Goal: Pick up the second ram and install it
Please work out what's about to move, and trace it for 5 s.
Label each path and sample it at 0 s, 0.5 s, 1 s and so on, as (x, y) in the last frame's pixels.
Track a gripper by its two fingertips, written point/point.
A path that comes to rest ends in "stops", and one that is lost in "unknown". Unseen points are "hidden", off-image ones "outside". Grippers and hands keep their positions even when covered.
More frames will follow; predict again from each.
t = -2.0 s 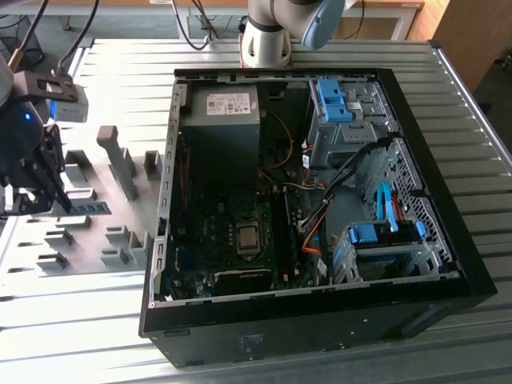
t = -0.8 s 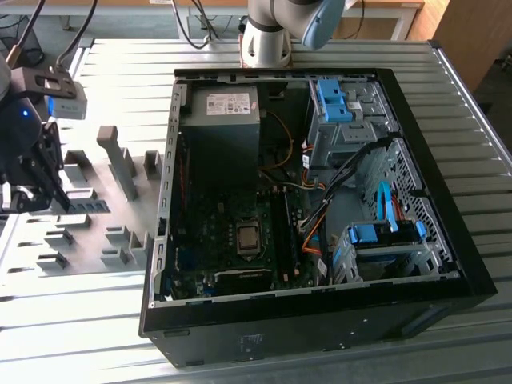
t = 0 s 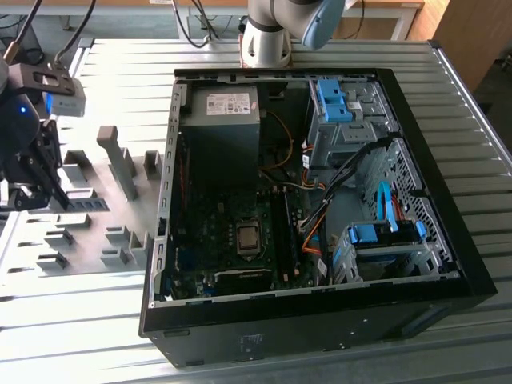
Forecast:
RAM stick: (67, 206) (67, 205) (65, 204) (65, 202) (64, 201) (63, 200) (63, 199) (61, 198) (60, 196) stops
black robot gripper: (64, 206)/(67, 202) (63, 206)/(67, 202) (62, 204)/(65, 200) (61, 203)/(64, 199) (60, 202)/(64, 198) (59, 200)/(63, 196) (59, 199)/(62, 195) (57, 198)/(61, 194) (56, 197)/(60, 193) stops

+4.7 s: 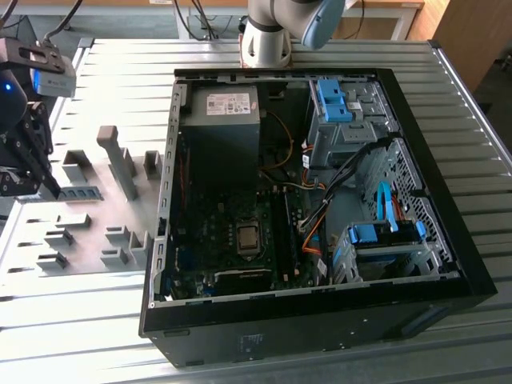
RAM stick: (58, 194) (57, 193) (56, 192) (55, 190) (54, 189) (53, 188) (51, 187) (50, 186) (48, 184) (47, 182) (45, 180)
black robot gripper: (55, 195)/(58, 191) (54, 193)/(57, 189) (53, 192)/(56, 188) (52, 191)/(55, 187) (51, 190)/(54, 186) (49, 188)/(53, 184) (48, 187)/(52, 183) (47, 186)/(51, 181) (46, 184)/(49, 179) (44, 182)/(48, 178) (43, 180)/(47, 176)

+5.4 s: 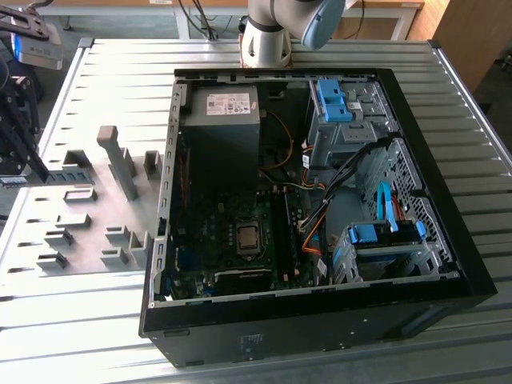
RAM stick: (44, 178) (42, 176) (40, 174) (37, 170) (35, 167) (33, 164) (31, 161) (28, 158) (26, 154) (23, 151) (21, 147)
black robot gripper: (42, 178)/(46, 174) (40, 176)/(44, 172) (38, 174)/(42, 169) (35, 170)/(39, 165) (33, 167)/(37, 162) (31, 164)/(35, 159) (28, 161)/(32, 157) (26, 158)/(30, 153) (24, 154)/(28, 150) (21, 151)/(25, 146) (19, 147)/(23, 142)

